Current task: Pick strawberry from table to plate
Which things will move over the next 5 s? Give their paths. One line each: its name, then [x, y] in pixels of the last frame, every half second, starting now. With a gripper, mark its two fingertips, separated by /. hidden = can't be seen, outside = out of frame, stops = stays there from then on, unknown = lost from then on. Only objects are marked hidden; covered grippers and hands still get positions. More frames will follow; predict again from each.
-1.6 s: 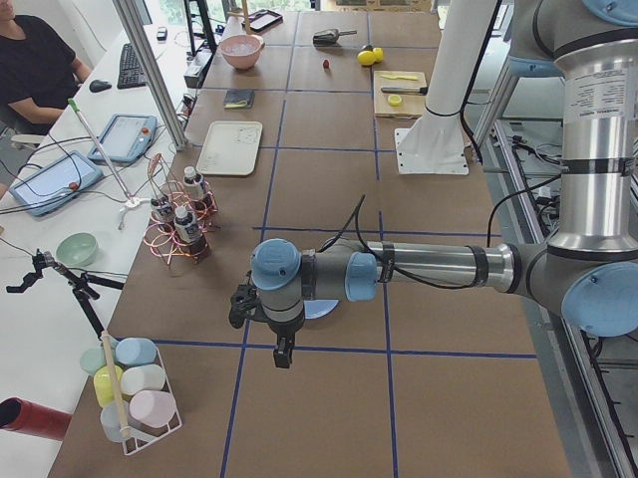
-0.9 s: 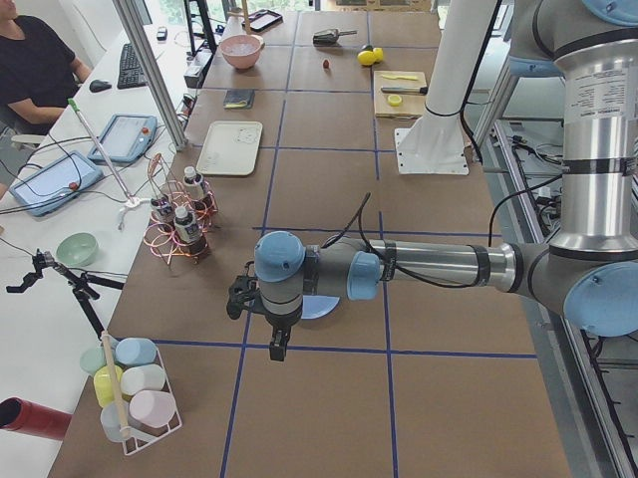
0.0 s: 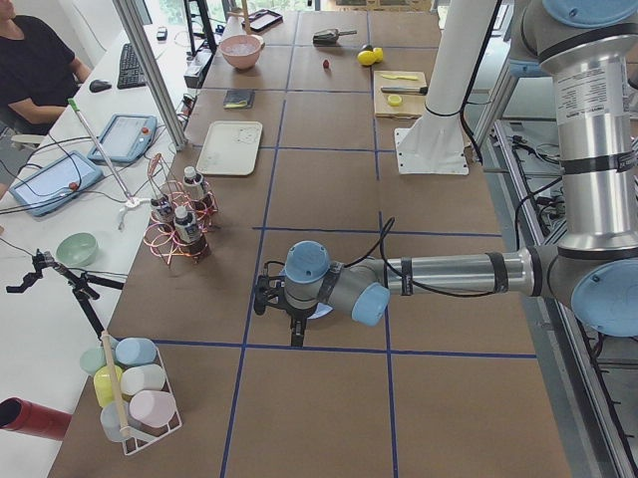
blue plate: [309, 292] [309, 292] [309, 292] [309, 292] [309, 288] [311, 261] [308, 220] [303, 173] [305, 142] [321, 147] [324, 147]
robot's left gripper: [296, 339]/[299, 307] [306, 332]/[307, 301] [304, 329]/[306, 301] [304, 328]/[306, 307] [306, 321]/[306, 317] [309, 296]/[309, 294] [276, 229]/[276, 227] [285, 170]/[284, 169] [320, 159]/[319, 158] [332, 165]/[331, 164] [332, 165]/[329, 156]

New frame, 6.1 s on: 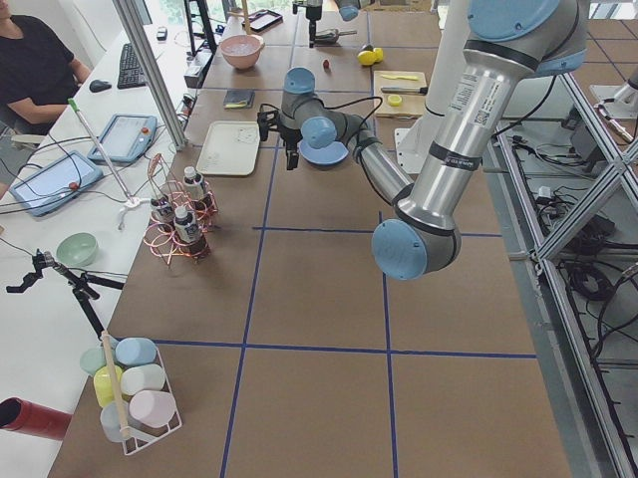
red strawberry: [326, 65] [326, 65] [326, 65] [321, 65] [314, 67] [307, 68] [316, 100] [321, 128] [323, 149] stops
robot's left gripper: [290, 170]/[287, 149] [284, 179]/[282, 157] [284, 180]/[282, 158] [284, 180]/[282, 158] [280, 182]/[278, 159] [267, 209]/[270, 186] [251, 257]/[261, 234] [239, 293]/[253, 268] [237, 300]/[252, 274] stops
robot's right gripper: [312, 49]/[312, 42] [322, 66]/[322, 58] [324, 70]/[324, 61] [326, 70]/[326, 65] [323, 66]/[323, 63] [308, 72]/[308, 69] [318, 103]/[318, 100] [322, 140]/[323, 135] [324, 154]/[324, 149] [323, 155]/[323, 150] [318, 151]/[320, 138]

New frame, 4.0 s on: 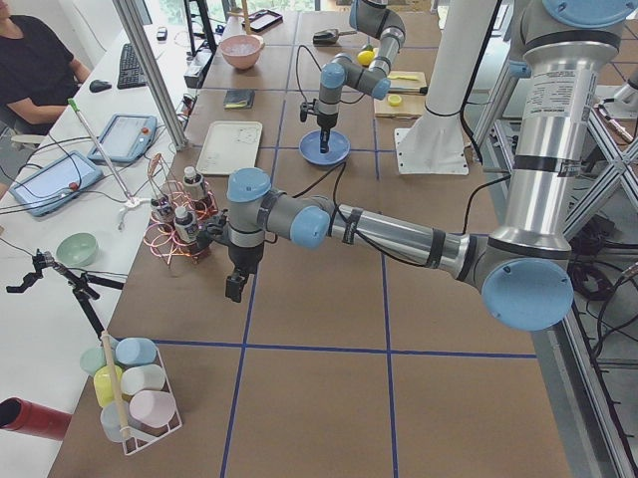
robot's left gripper: [237, 300]/[252, 274] [237, 300]/[252, 274] [237, 300]/[252, 274] [234, 301]/[249, 274] [236, 300]/[250, 273] [245, 318]/[258, 289] [276, 350]/[286, 316] [289, 355]/[297, 320] stops
robot's right gripper: [324, 154]/[324, 149] [323, 155]/[323, 150] [318, 151]/[320, 139] [311, 107]/[312, 94] [304, 57]/[302, 46] [310, 20]/[306, 12] [314, 9]/[310, 0] [314, 8]/outside [317, 5]/outside [321, 4]/outside [322, 4]/outside

